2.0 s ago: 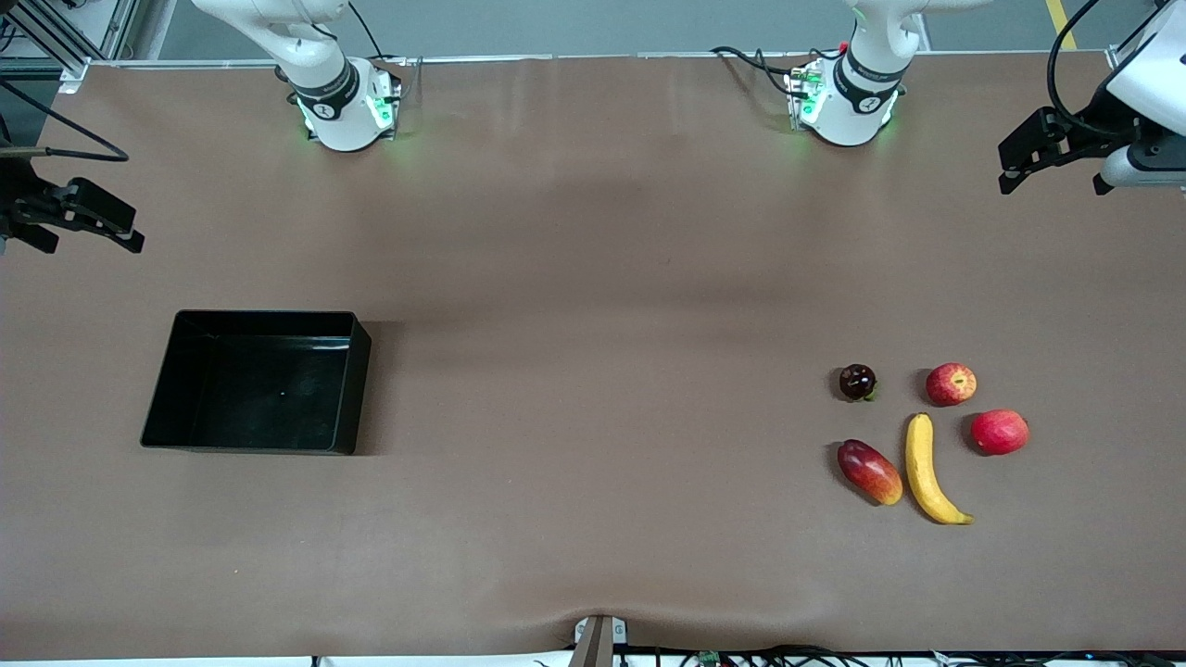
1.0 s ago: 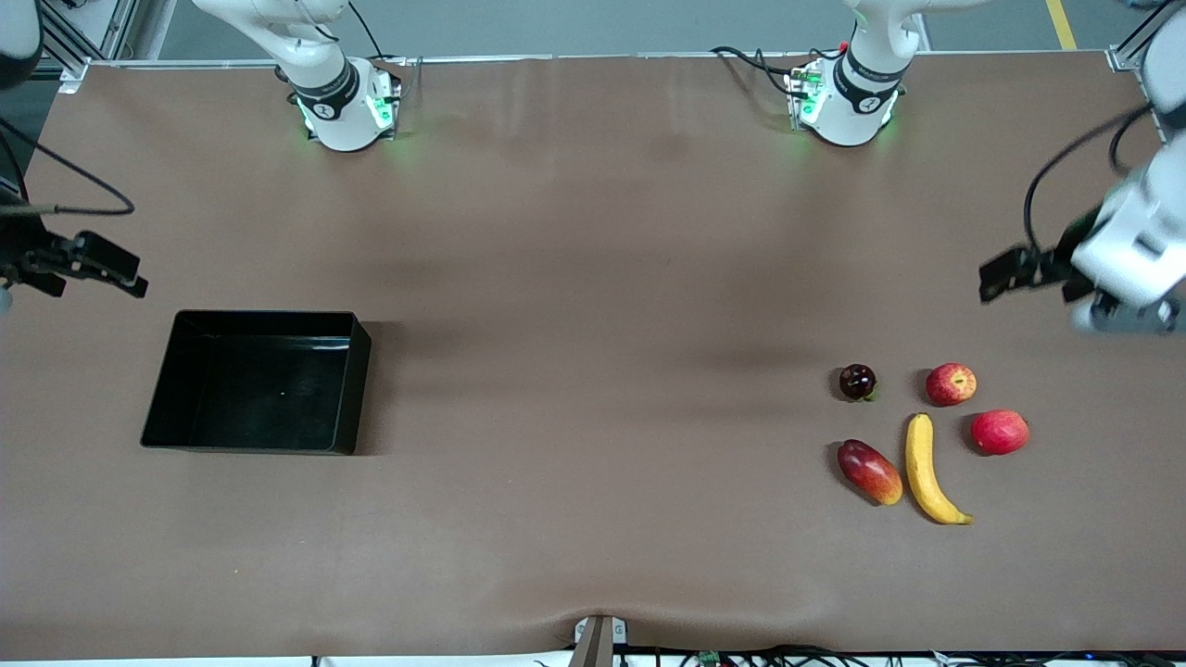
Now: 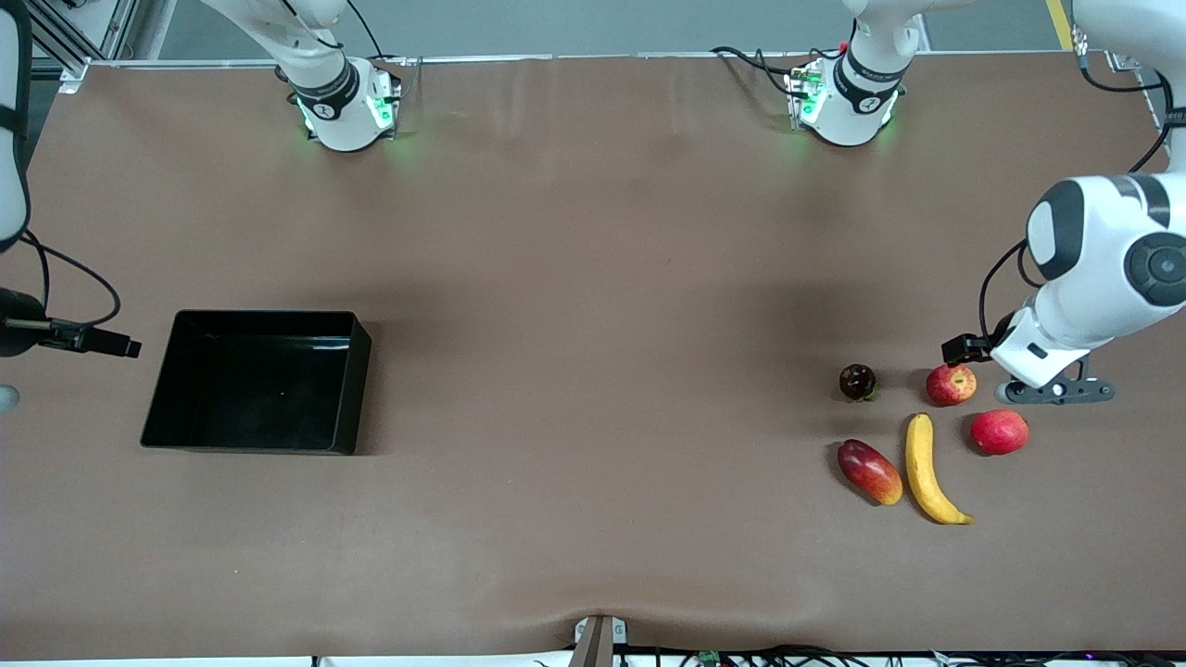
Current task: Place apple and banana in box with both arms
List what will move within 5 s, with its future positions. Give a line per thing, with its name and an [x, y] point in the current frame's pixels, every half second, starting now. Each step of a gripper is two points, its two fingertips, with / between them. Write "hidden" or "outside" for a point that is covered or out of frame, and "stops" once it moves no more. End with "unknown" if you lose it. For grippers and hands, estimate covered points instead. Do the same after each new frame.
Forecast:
black box: [256, 382] [256, 382] [256, 382] [256, 382] [253, 378] [259, 369] [297, 357] [376, 352] [462, 352] [575, 356] [648, 349]
red-yellow apple: [951, 384] [951, 384] [951, 384] [951, 384] [949, 384] [949, 385] [954, 392] [970, 388] [939, 381] [913, 378] [856, 362]
robot's left gripper: [952, 363]/[1011, 361] [958, 375]/[1012, 382] [939, 376]/[990, 383] [932, 377]/[982, 384] [928, 379]/[978, 385] [931, 387]/[970, 392] [936, 395]/[973, 400] [951, 390]/[994, 396] [910, 386]/[953, 387] [893, 386]/[935, 385] [835, 368]/[876, 365]
robot's right gripper: [75, 339]/[135, 349] [89, 363]/[146, 369] [106, 382]/[158, 384] [136, 393]/[173, 393] [159, 390]/[162, 390] [162, 378]/[164, 377] [200, 373]/[202, 373] [275, 369]/[278, 368] [364, 362]/[367, 362] [472, 350]/[475, 351] [553, 343]/[556, 343]

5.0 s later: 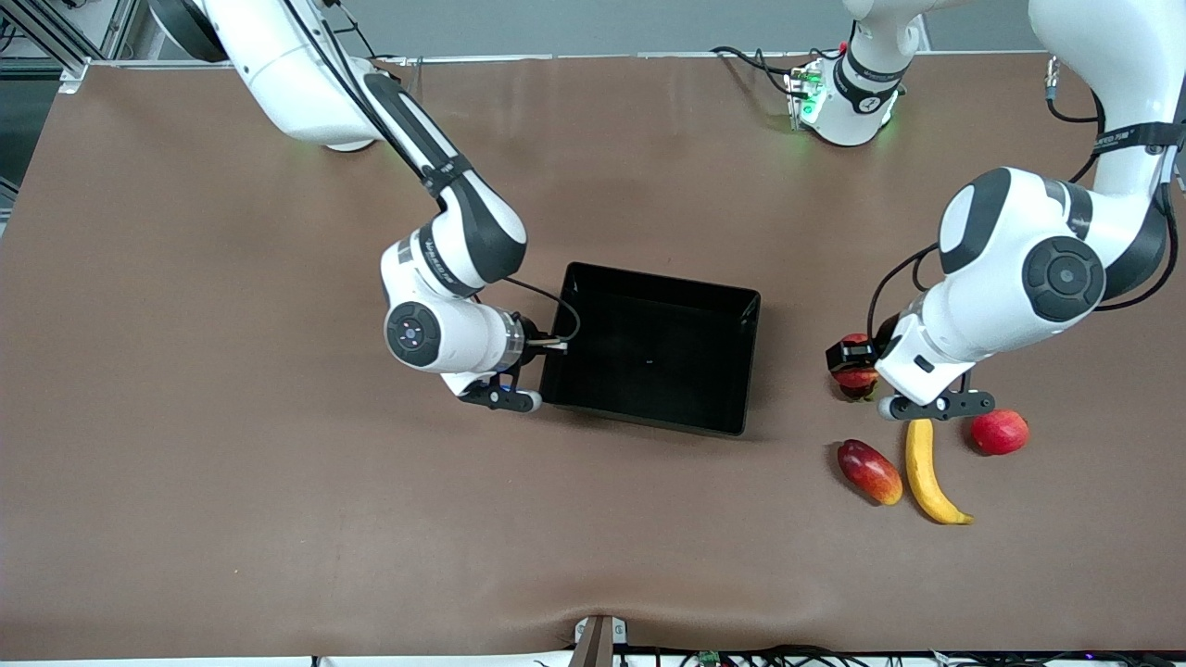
red-yellow apple: [854, 361] [830, 345] hidden hidden hidden hidden hidden hidden [700, 337] stops
robot's left gripper: [834, 367]/[876, 365] [810, 353]/[851, 349] [754, 339]/[793, 333] [716, 332]/[755, 329] [694, 339]/[731, 341] [683, 339]/[717, 344] [678, 339]/[719, 343] [682, 356]/[734, 359] [745, 376]/[806, 382] [872, 403]/[932, 420] [922, 438]/[978, 456]
robot's right gripper: [554, 343]/[557, 343] [560, 353]/[564, 354] [530, 359]/[568, 363] [410, 363]/[463, 372] [251, 367]/[305, 380] [96, 322]/[167, 325] [118, 264]/[190, 266] [79, 256]/[154, 261] [74, 237]/[153, 240] stops

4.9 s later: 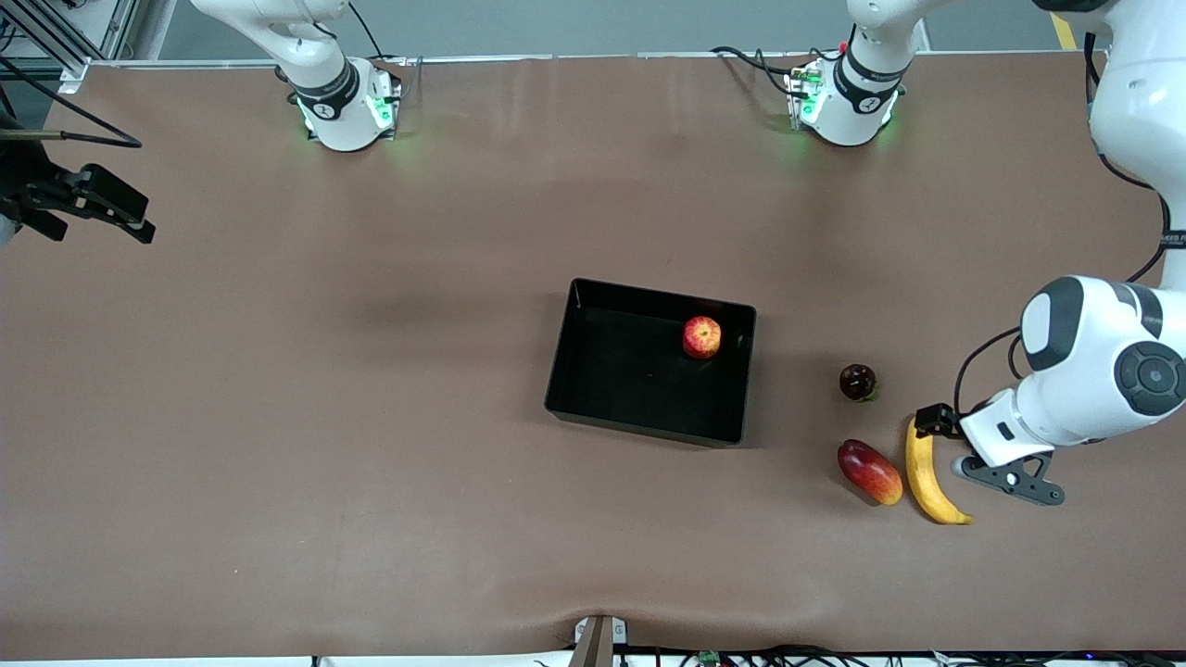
yellow banana: [928, 472] [928, 472] [928, 472] [927, 472] [925, 472] [889, 455] [760, 417] [668, 374] [648, 366] [627, 358] [625, 359]
robot's left gripper: [921, 435]/[978, 454] [918, 460]/[971, 480] [907, 461]/[955, 474] [920, 462]/[942, 467] [923, 464]/[943, 469] [882, 430]/[904, 439] [740, 384]/[760, 395] [655, 340]/[674, 350] [633, 326]/[651, 334] [618, 329]/[635, 337] [611, 333]/[628, 341]

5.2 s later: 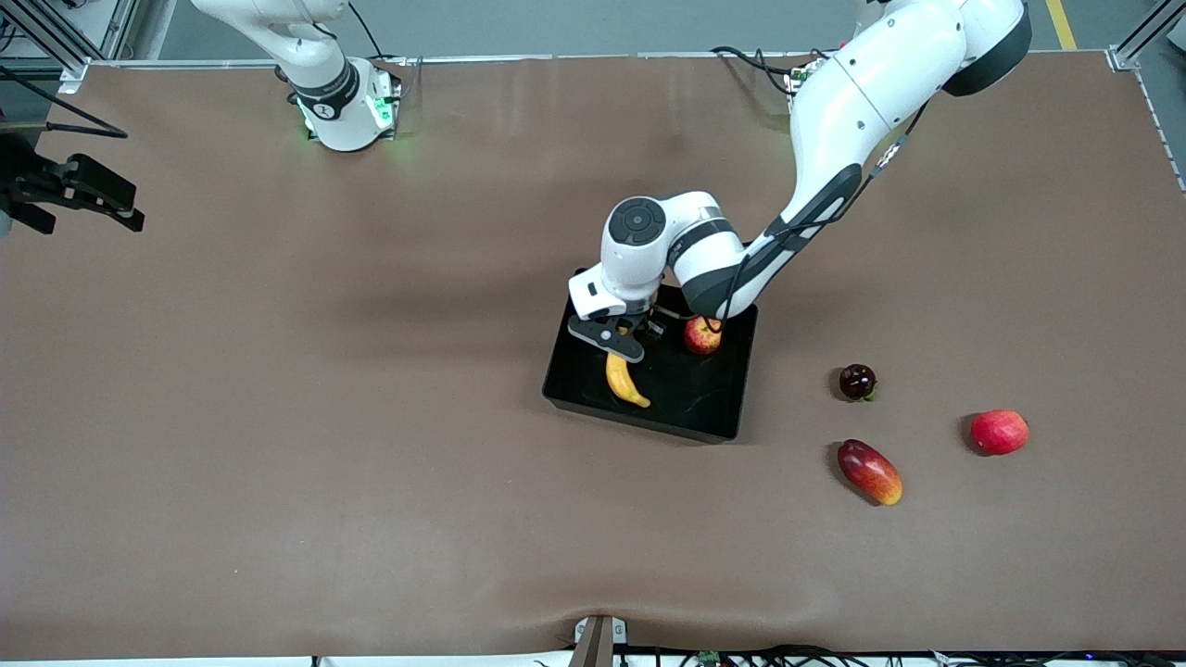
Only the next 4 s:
robot's left gripper: [613, 335]/[630, 343] [613, 347]/[642, 359] [632, 371]/[687, 384] [775, 410]/[843, 413] [896, 405]/[972, 399] [941, 353]/[1024, 346] [996, 258]/[1081, 252] [994, 219]/[1077, 213] [989, 210]/[1073, 212]

